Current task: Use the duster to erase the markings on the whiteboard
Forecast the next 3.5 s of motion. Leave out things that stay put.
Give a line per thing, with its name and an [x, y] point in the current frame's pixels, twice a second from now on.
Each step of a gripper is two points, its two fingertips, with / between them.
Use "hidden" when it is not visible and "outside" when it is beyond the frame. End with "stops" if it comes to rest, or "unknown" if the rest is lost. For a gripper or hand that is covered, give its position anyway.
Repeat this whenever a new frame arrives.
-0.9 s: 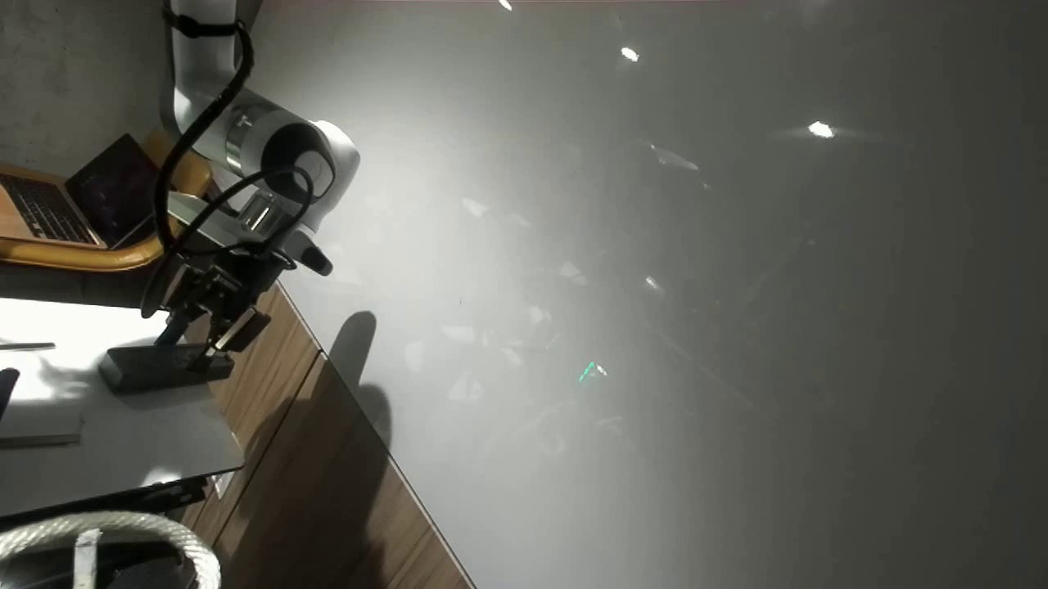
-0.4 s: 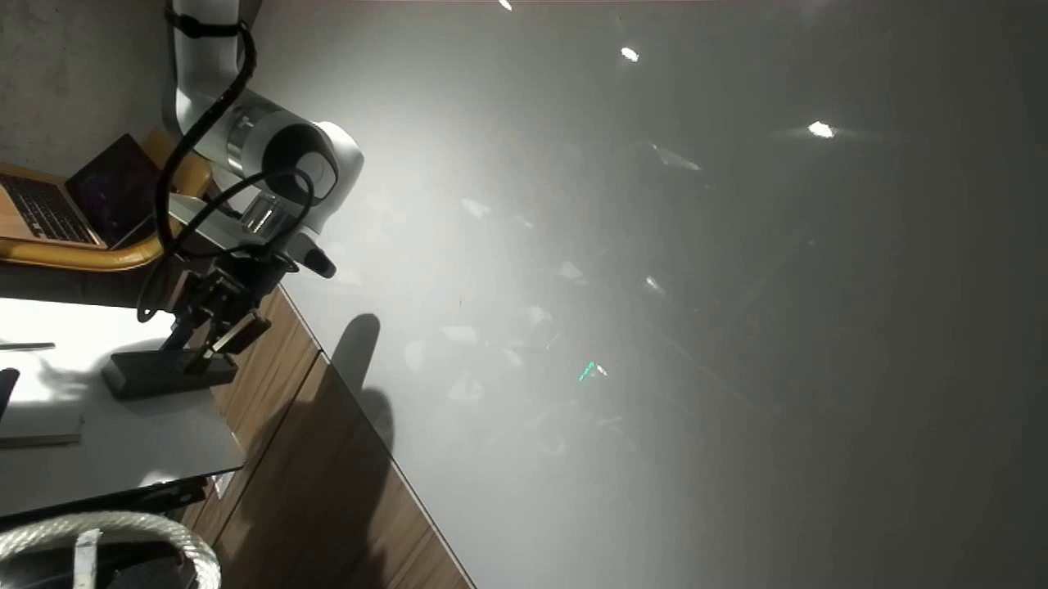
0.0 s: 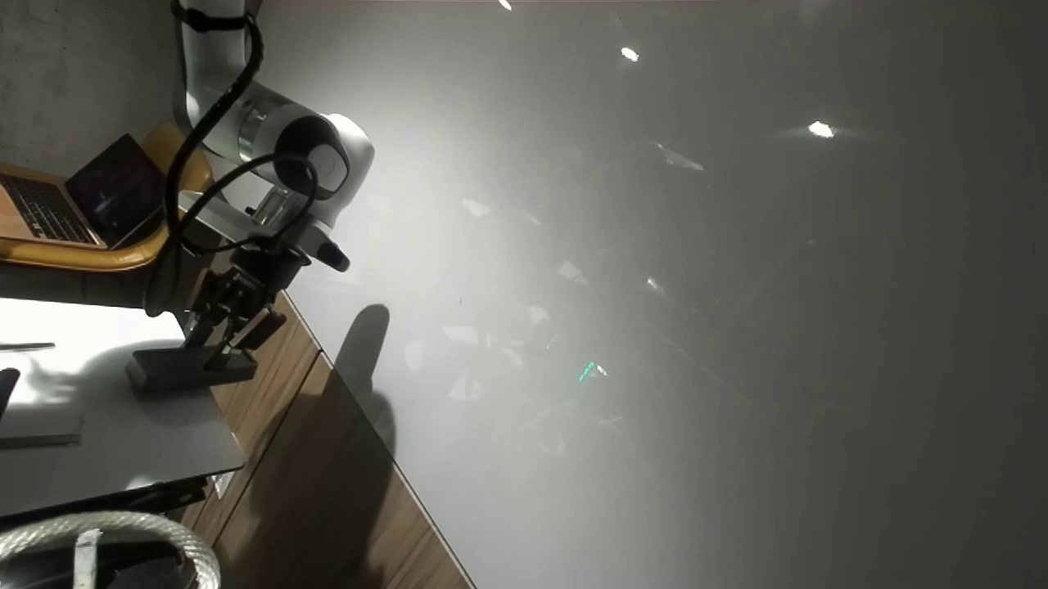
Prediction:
gripper: [212, 370]/[191, 354] [206, 365]/[187, 350] [218, 362]/[199, 348] [214, 366]/[197, 352] [199, 372]/[184, 359] [214, 370]/[183, 344] [262, 318]/[227, 295] [313, 238]/[276, 222]

